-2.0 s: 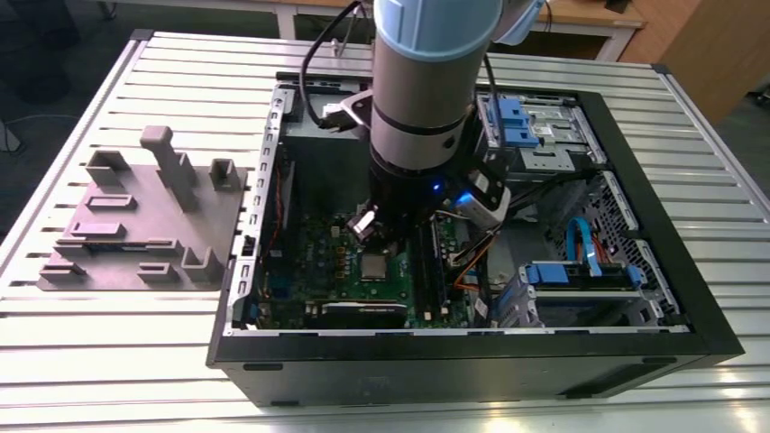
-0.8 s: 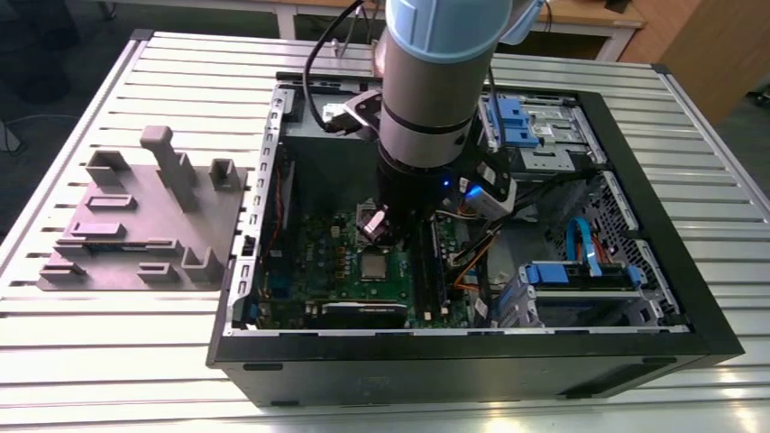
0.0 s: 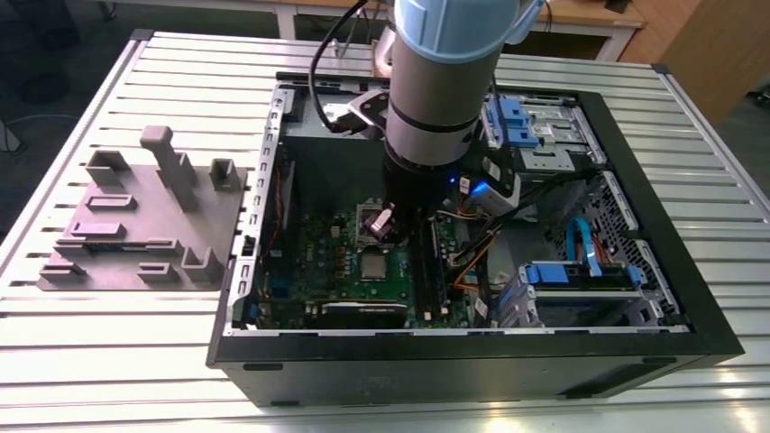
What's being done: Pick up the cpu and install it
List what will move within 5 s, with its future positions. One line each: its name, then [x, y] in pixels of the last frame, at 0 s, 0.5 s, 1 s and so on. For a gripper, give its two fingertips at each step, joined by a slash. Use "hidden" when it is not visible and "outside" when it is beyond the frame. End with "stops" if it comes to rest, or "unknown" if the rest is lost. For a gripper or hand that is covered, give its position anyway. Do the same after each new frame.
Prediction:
gripper: [408, 246]/[408, 246] [411, 239]/[411, 240] [412, 231]/[411, 231] [411, 231]/[410, 231] [410, 231]/[410, 231] [411, 226]/[411, 226] [411, 221]/[411, 221] [413, 218]/[413, 218] stops

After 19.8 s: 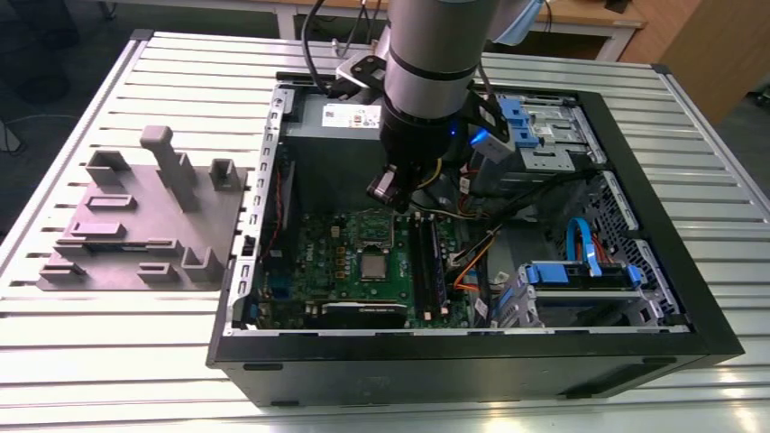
metal CPU socket load plate: [374, 229] [374, 229] [374, 230] [374, 230] [374, 231] [374, 232] [374, 233] [374, 234] [374, 238] [374, 245] [374, 252]

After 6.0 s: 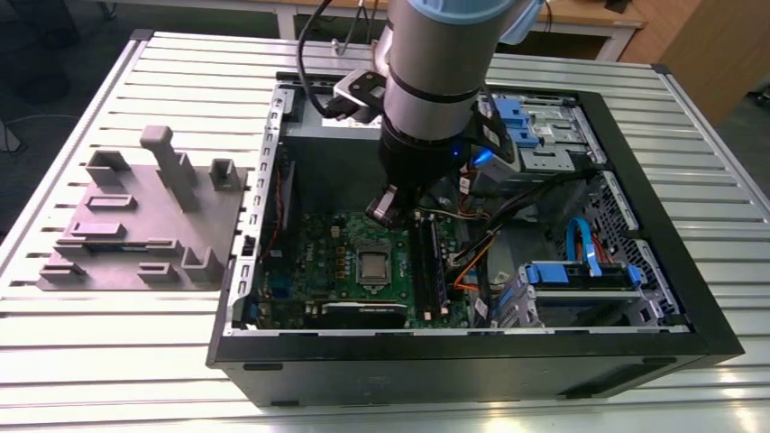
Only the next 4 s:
gripper: [403, 228]/[403, 228] [396, 230]/[395, 230] [391, 232]/[391, 232] [387, 236]/[387, 236] stops

